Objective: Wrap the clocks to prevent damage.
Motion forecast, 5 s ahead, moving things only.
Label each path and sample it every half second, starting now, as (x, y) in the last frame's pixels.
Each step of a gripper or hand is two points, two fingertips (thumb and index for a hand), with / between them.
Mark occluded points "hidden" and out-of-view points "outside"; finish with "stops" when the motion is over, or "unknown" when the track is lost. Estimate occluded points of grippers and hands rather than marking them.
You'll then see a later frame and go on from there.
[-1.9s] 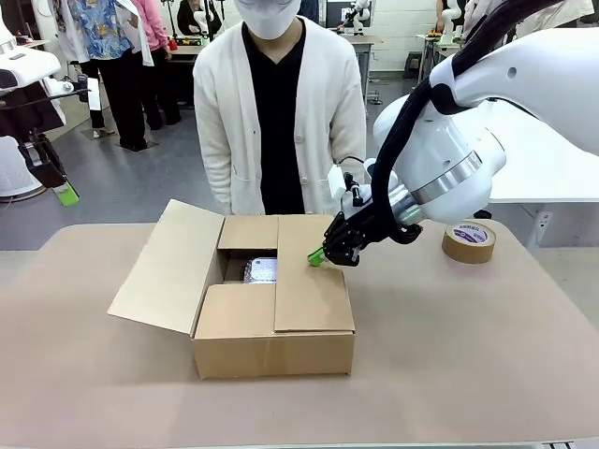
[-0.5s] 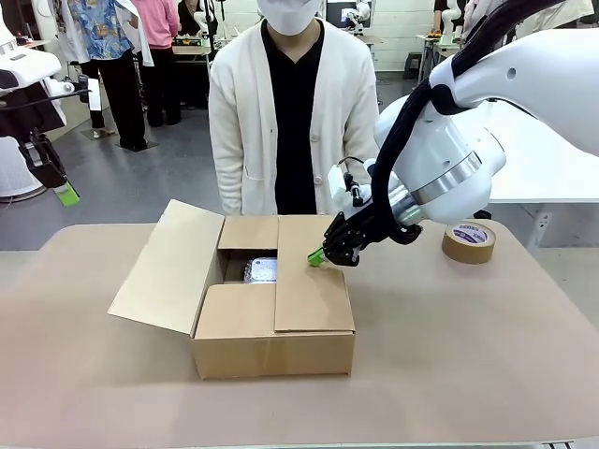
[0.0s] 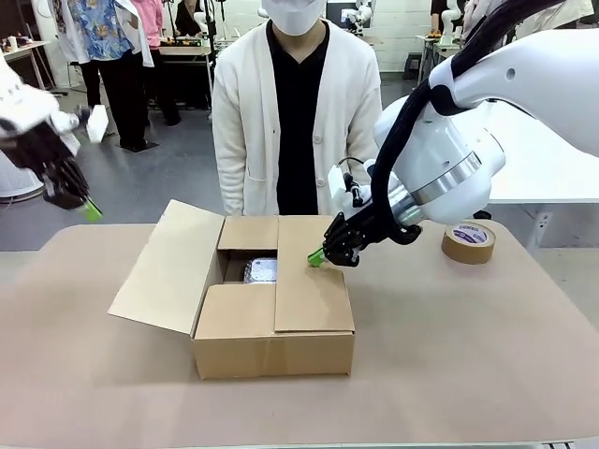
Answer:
brown cardboard box: (249, 292) (249, 292) (249, 292) (249, 292) (249, 292) (249, 292) (249, 292) (251, 291) (254, 290) (263, 293) (271, 297)
robot's left gripper: (94, 216)/(94, 216) (95, 218)/(96, 218) (98, 220)/(98, 220) (100, 220)/(100, 219) (100, 219)/(100, 219) (133, 257)/(133, 257) (151, 278)/(151, 277) (166, 263)/(166, 263) (184, 259)/(184, 258) (208, 251)/(208, 251) (225, 265)/(225, 264)

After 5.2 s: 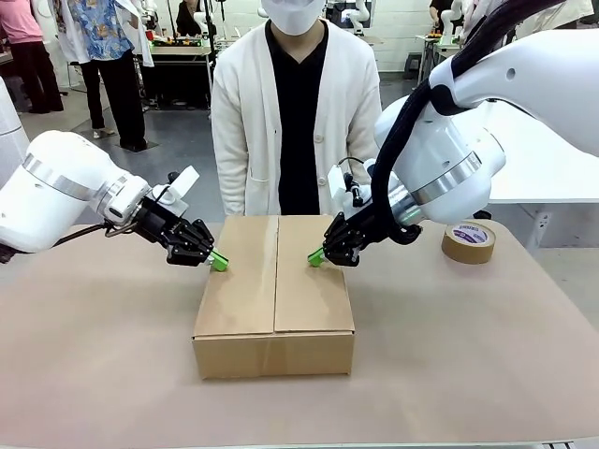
roll of brown packing tape: (469, 242) (456, 235) (443, 228) (343, 166) (282, 160) (280, 161) (301, 149) (295, 146) (282, 165) (285, 189) (288, 212)
hand on the left: outside outside outside (273, 184)/(265, 192) (274, 153)/(272, 185) (268, 151)/(276, 170) (290, 128)/(288, 143) (288, 124)/(285, 136) (271, 150)/(273, 163) (272, 189)/(273, 202) (272, 227)/(273, 241)
hand on the right: outside outside (429, 211)/(451, 215) (356, 148)/(354, 168) (304, 144)/(298, 166) (294, 142)/(299, 153) (307, 130)/(310, 136) (301, 123)/(304, 132) (286, 133)/(296, 150) (286, 161)/(299, 178) (286, 190)/(302, 206)

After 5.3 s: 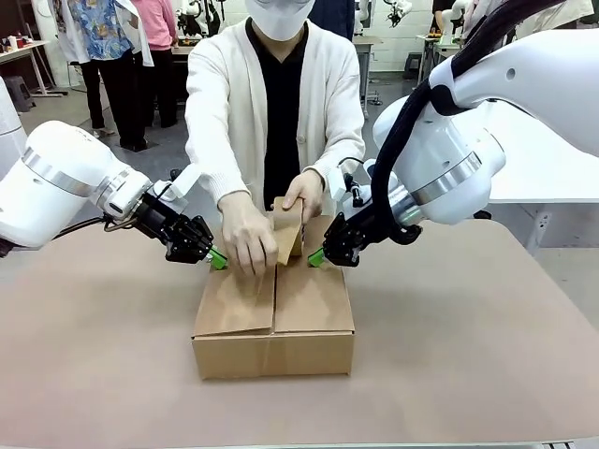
roll of brown packing tape: (289, 225) (285, 229) (285, 227) (281, 223) (278, 226) (276, 229) (276, 230) (275, 230) (274, 220) (275, 200) (276, 194)
hand on the left: (272, 251)/(272, 264) (272, 284)/(268, 297) (278, 313)/(275, 328) (274, 313)/(270, 327) (274, 322)/(270, 337) (275, 330)/(271, 347) (273, 334)/(271, 350) (290, 328)/(277, 349) (302, 314)/(280, 349) stops
hand on the right: (285, 207)/(303, 223) (284, 208)/(301, 226) (285, 214)/(302, 232) (285, 214)/(297, 232) (281, 217)/(295, 234) (278, 220)/(294, 236) (278, 222)/(294, 237) (280, 220)/(293, 235) (274, 203)/(290, 219) (274, 180)/(289, 197) (275, 174)/(288, 190)

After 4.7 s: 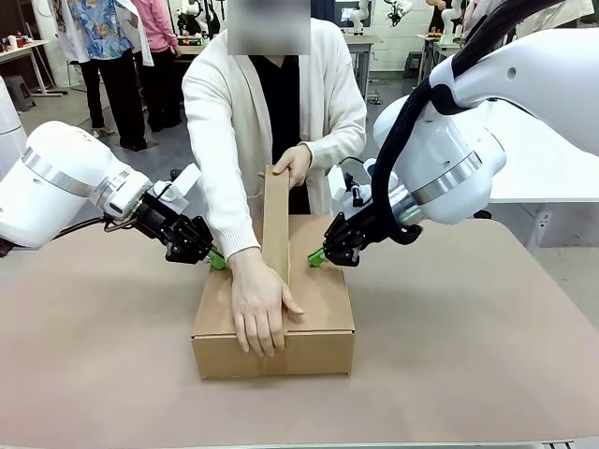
roll of brown packing tape: (276, 192) (276, 199) (276, 209) (277, 215) (277, 217) (277, 219) (278, 218) (279, 211) hidden (476, 231) (476, 231)
hand on the left: (303, 312)/(281, 348) (302, 315)/(281, 348) (304, 317)/(282, 349) (308, 318)/(284, 351) (311, 301)/(291, 342) (303, 242)/(295, 268) (290, 214)/(297, 230) (284, 216)/(295, 225) (273, 214)/(277, 220) (251, 211)/(241, 217) outside
hand on the right: (275, 171)/(289, 188) (276, 182)/(288, 196) (276, 198)/(288, 208) (276, 206)/(289, 214) (276, 209)/(289, 216) (276, 210)/(290, 218) (277, 207)/(289, 218) (271, 198)/(286, 213) outside (474, 224)/(449, 234) outside

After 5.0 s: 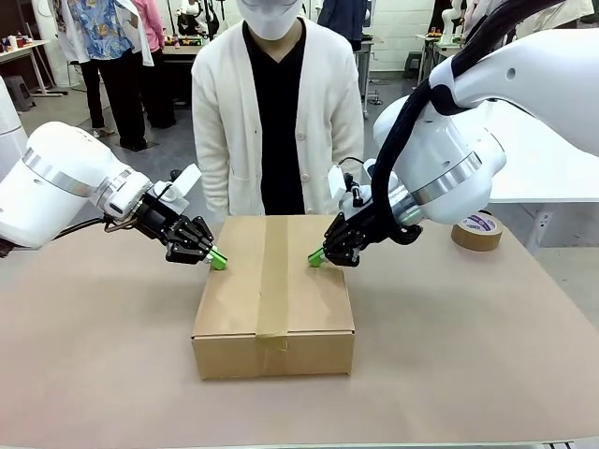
brown cardboard box: (274, 298) (274, 298) (274, 298) (274, 298) (268, 267) (283, 219) (341, 181) (392, 149) (432, 135) (471, 135) (499, 141)
hand on the left: outside outside (231, 203)/(226, 210) (220, 228)/(216, 249) (220, 209)/(210, 234) (236, 170)/(224, 195) (280, 146)/(283, 170) (339, 130)/(358, 148) (397, 126)/(421, 139) (446, 129)/(469, 141) (481, 132)/(503, 146)
hand on the right: outside outside (334, 199)/(341, 207) (337, 223)/(343, 248) (328, 206)/(337, 237) (326, 170)/(339, 193) (353, 141)/(363, 153) (372, 115)/(381, 124) (384, 108)/(400, 111) outside outside
robot's left gripper: (225, 266)/(226, 266) (199, 237)/(199, 237) (95, 202)/(95, 202) (74, 215)/(74, 215) (75, 210)/(75, 210) (74, 211)/(73, 209) (58, 201)/(58, 195) outside outside outside outside
robot's right gripper: (312, 262)/(312, 262) (342, 244)/(342, 244) (435, 212)/(434, 212) (465, 231)/(465, 231) (463, 226)/(462, 226) (465, 223)/(460, 228) (503, 197)/(494, 211) (564, 196)/(553, 224) (570, 198)/(561, 228) (570, 198)/(562, 228) (582, 179)/outside

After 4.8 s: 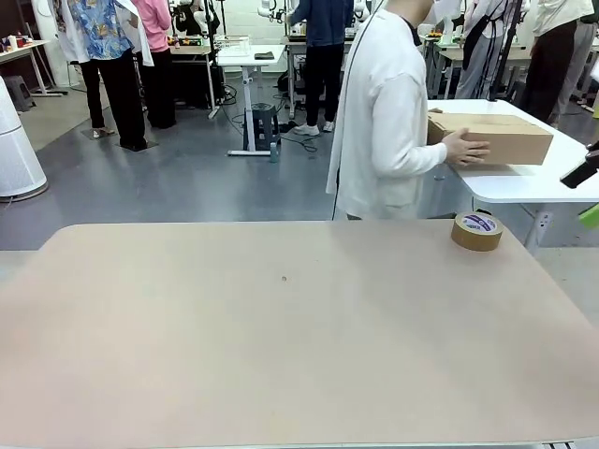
brown cardboard box: (489, 138) (516, 145) stops
hand on the left: (467, 130)/(490, 143) (503, 136)/(523, 150) (504, 140)/(524, 152) (506, 143)/(524, 155) stops
robot's right gripper: (568, 186)/(583, 221) outside outside outside stops

